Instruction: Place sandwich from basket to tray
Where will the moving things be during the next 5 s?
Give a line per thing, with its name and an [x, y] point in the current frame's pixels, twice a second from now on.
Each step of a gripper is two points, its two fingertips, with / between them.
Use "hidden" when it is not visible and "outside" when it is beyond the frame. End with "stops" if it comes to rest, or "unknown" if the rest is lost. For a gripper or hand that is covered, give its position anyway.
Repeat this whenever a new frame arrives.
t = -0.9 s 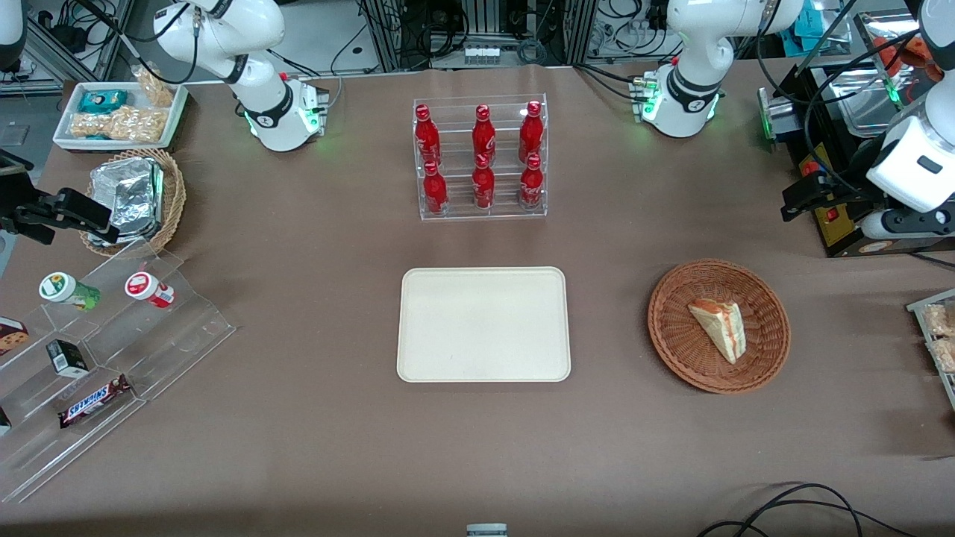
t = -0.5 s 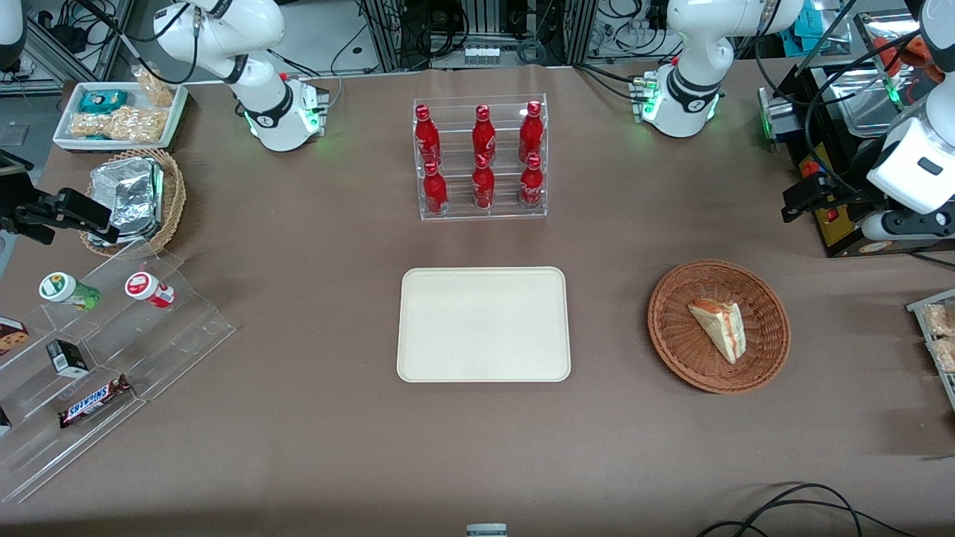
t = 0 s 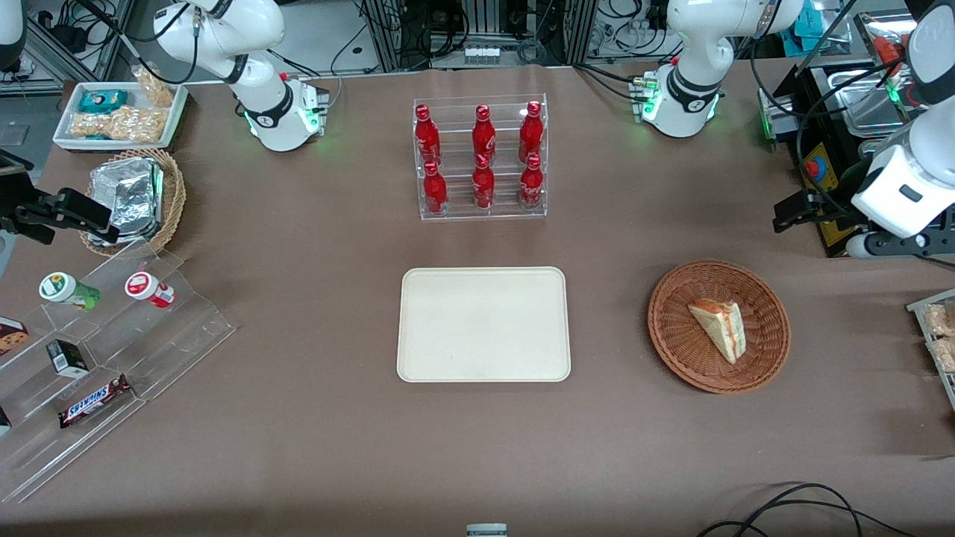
triangular sandwich: [721, 327] [721, 327] [721, 327] [721, 327] [720, 325] [718, 315] [677, 315] [576, 331] [494, 327] [475, 316] [475, 318]
gripper: [777, 227]/[834, 225] [754, 253]/[806, 249] [732, 297]/[777, 292] [722, 325]/[752, 301] [715, 325]/[742, 301] [726, 314]/[735, 306] [682, 300]/[688, 297] [574, 310]/[581, 309] [497, 310]/[503, 309] [475, 300]/[481, 299] [462, 301]/[496, 295]

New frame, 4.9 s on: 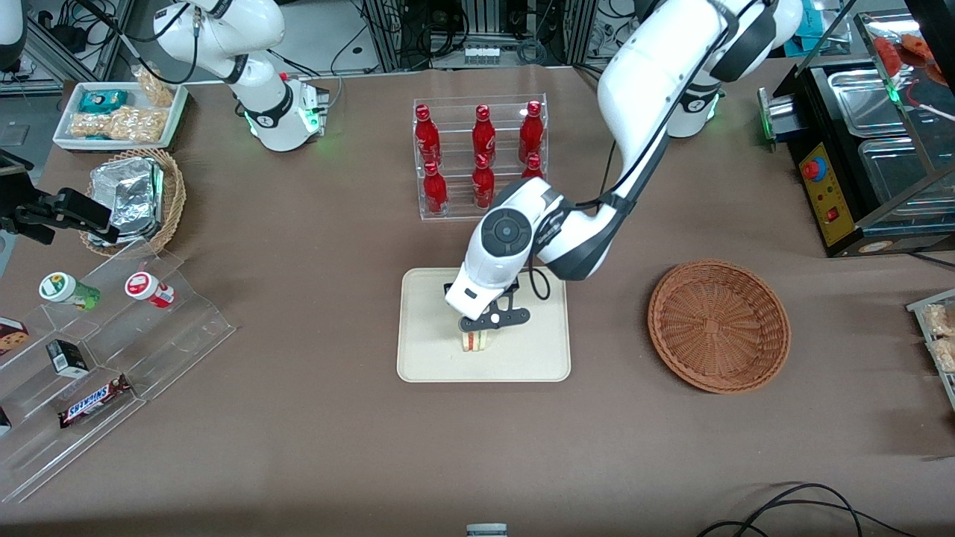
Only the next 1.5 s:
gripper: [461, 303]/[490, 298] [520, 285]/[568, 270] [594, 287]/[639, 264] [683, 272]/[732, 252]

